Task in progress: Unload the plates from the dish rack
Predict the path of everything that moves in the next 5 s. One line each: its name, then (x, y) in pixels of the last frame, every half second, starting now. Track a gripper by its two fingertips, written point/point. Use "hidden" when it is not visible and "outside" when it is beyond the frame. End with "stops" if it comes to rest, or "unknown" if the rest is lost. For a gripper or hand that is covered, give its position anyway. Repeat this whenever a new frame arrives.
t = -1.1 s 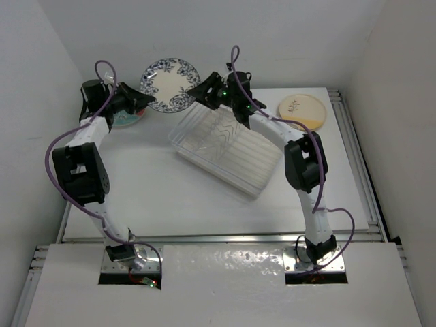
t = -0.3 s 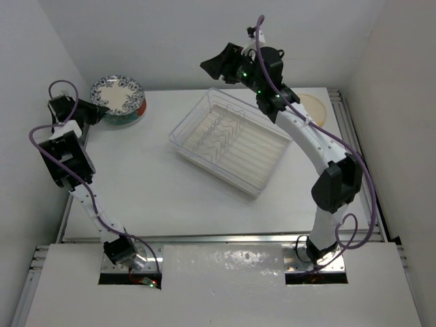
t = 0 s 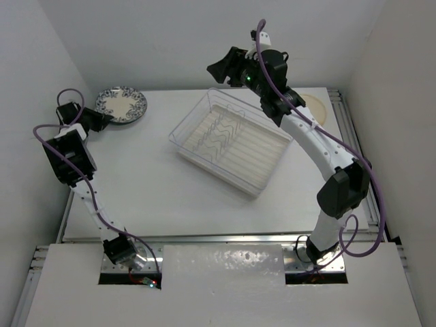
robot's left gripper: (112, 118)/(112, 116) (105, 119)/(111, 107) (98, 122)/(115, 110) (98, 122)/(118, 115) (100, 118)/(121, 114) (103, 117)/(123, 114) (97, 115)/(119, 111) (79, 85)/(107, 85) (100, 164)/(126, 167) (87, 168)/(116, 166) (89, 167)/(118, 165)
robot's right gripper: (209, 67)/(223, 69) (211, 70)/(225, 72) (211, 72)/(226, 72) (212, 73)/(228, 73) (212, 68)/(229, 68) (212, 68)/(229, 68) (220, 74)/(239, 73) (322, 107)/(345, 116) (340, 157)/(362, 171) (342, 157)/(362, 173) (343, 159)/(363, 176)

